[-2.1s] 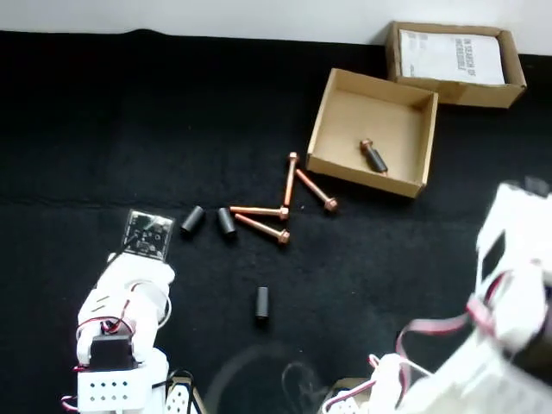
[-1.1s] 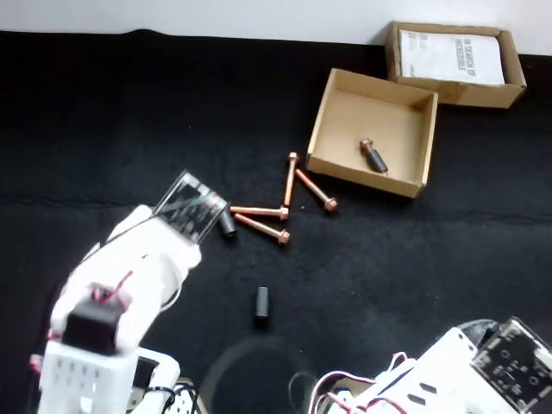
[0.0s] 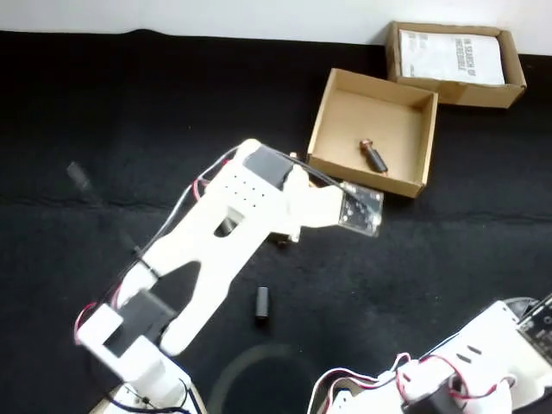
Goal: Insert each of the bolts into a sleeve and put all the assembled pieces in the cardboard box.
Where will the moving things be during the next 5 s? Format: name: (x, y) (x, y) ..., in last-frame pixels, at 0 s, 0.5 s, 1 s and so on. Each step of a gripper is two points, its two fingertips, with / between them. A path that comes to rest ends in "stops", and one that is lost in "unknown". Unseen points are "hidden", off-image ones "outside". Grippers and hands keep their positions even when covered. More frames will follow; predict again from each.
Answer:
copper bolt: (317, 191) (317, 191) (317, 191) (317, 191) (317, 191) hidden hidden hidden hidden (330, 100) (286, 102)
black sleeve: hidden hidden hidden hidden hidden hidden hidden hidden (432, 235) (363, 220) (310, 230)
left gripper: (273, 212)/(273, 219) (292, 193)/(281, 214) (305, 181)/(294, 203) (311, 178)/(301, 198) (315, 183)/(306, 199) (320, 191)/(315, 198) (321, 180)/(320, 187) (321, 169)/(325, 176) (325, 140)/(335, 147) (323, 96)/(339, 103) (279, 100)/(299, 109)
right gripper: (531, 299)/(547, 310) (538, 292)/(550, 304) (536, 292)/(550, 304) (536, 293)/(549, 305) (535, 297)/(549, 309) (534, 301)/(548, 313) (501, 273)/(518, 283) (468, 245)/(489, 253) (418, 221)/(441, 227) (348, 209)/(372, 212) (296, 223)/(319, 218)

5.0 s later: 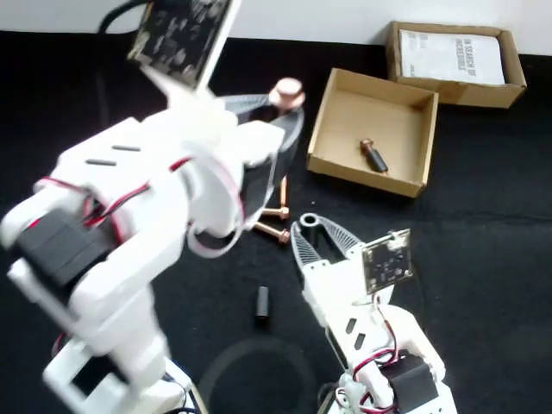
copper bolt: (286, 102) (276, 106) (266, 110) (261, 120) (265, 141) (281, 162) (286, 166) (287, 174) (285, 191) (280, 211) (311, 203)
black sleeve: (310, 230) (301, 224) (292, 218) (286, 217) (282, 221) (282, 223) (283, 223) (284, 224) (283, 225) (282, 226) (311, 213)
left gripper: (279, 100)/(299, 109) (267, 104)/(289, 112) (256, 109)/(278, 115) (251, 119)/(273, 126) (255, 139)/(278, 146) (272, 158)/(293, 166) (277, 162)/(298, 171) (277, 170)/(297, 180) (264, 179)/(294, 193) (240, 187)/(288, 207) (196, 191)/(244, 206)
right gripper: (296, 223)/(319, 218) (287, 217)/(310, 211) (277, 211)/(302, 204) (271, 212)/(295, 202) (268, 223)/(292, 209) (271, 226)/(294, 212) (271, 226)/(294, 211) (272, 226)/(295, 211) (271, 228)/(294, 211) (269, 231)/(291, 210) (296, 204)/(324, 198)

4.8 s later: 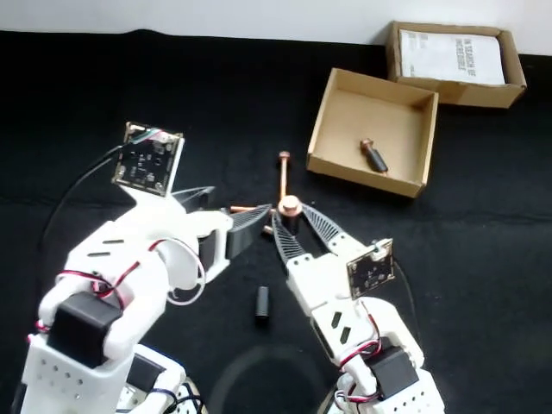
copper bolt: (290, 211) (344, 190) (374, 163) (369, 126) (364, 95) (365, 98) hidden hidden hidden hidden hidden
black sleeve: (290, 222) (342, 200) (372, 171) (368, 133) (364, 101) (365, 103) hidden hidden hidden hidden hidden
left gripper: (215, 188)/(272, 206) (168, 197)/(202, 206) (140, 210)/(162, 214) (140, 230)/(166, 236) (140, 246)/(169, 253) stops
right gripper: (275, 215)/(302, 205) (327, 189)/(358, 187) (358, 160)/(389, 162) (354, 125)/(383, 126) (351, 96)/(377, 96) (358, 103)/(380, 104) (374, 117)/(393, 119) (355, 122)/(373, 123) (341, 124)/(359, 124) (329, 127)/(354, 124) (315, 117)/(346, 112)

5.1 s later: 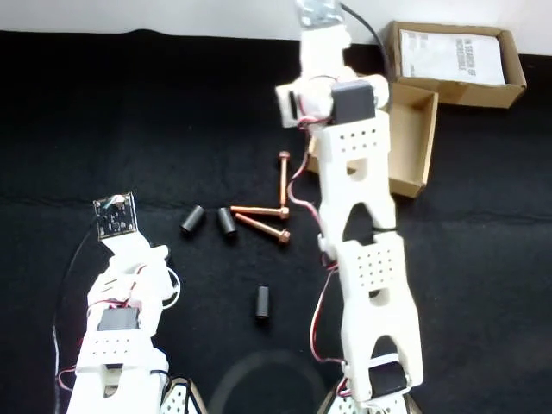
right gripper: (312, 114)/(344, 110) (289, 150)/(323, 138) (338, 241)/(371, 231) (329, 289)/(358, 278) (283, 289)/(311, 276) (249, 283)/(277, 269) (254, 296)/(282, 288) (250, 300)/(276, 293) (245, 305)/(271, 299) (243, 310)/(268, 303) (253, 305)/(270, 301)

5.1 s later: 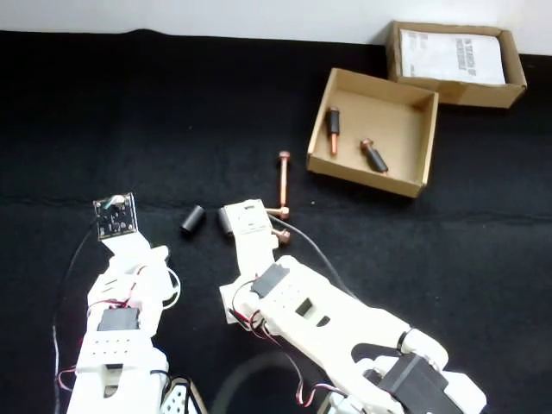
black sleeve: hidden hidden hidden hidden hidden (304, 222) (348, 252) hidden hidden hidden hidden
left gripper: (138, 246)/(167, 252) (138, 246)/(167, 252) (138, 246)/(167, 252) (138, 246)/(167, 252) (138, 246)/(167, 252) (138, 246)/(167, 252) (142, 246)/(171, 252) (153, 246)/(181, 253) (163, 247)/(191, 253) (188, 238)/(209, 251) (221, 223)/(234, 246)
right gripper: (254, 304)/(270, 300) (254, 304)/(270, 301) (254, 286)/(270, 283) (265, 250)/(283, 246) (267, 220)/(290, 215) (288, 225)/(317, 219) (364, 252)/(389, 251) (442, 254)/(457, 261) (521, 256)/(525, 270) outside outside

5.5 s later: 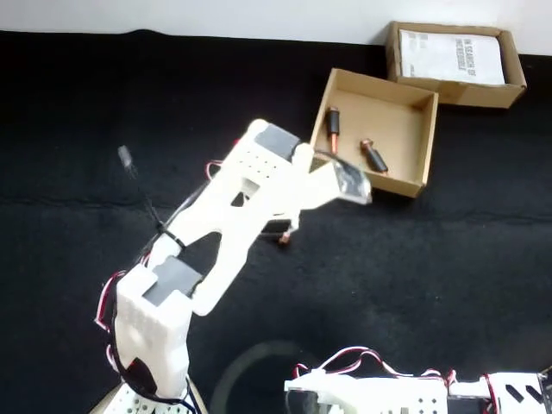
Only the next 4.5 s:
black sleeve: hidden hidden hidden hidden hidden hidden hidden (526, 244) (438, 216) (350, 212)
copper bolt: hidden hidden (260, 211) hidden hidden hidden hidden (276, 204) stops
left gripper: (255, 208)/(258, 241) (248, 224)/(239, 277) (252, 206)/(254, 248) (268, 218)/(266, 252) (272, 215)/(270, 238) (272, 207)/(273, 219) (290, 197)/(297, 207) (303, 166)/(313, 173) (314, 148)/(326, 155) (298, 118)/(313, 123)
right gripper: outside outside outside outside outside outside (550, 280)/(550, 300) (524, 241)/(544, 253) (428, 206)/(451, 214) (336, 208)/(361, 206)

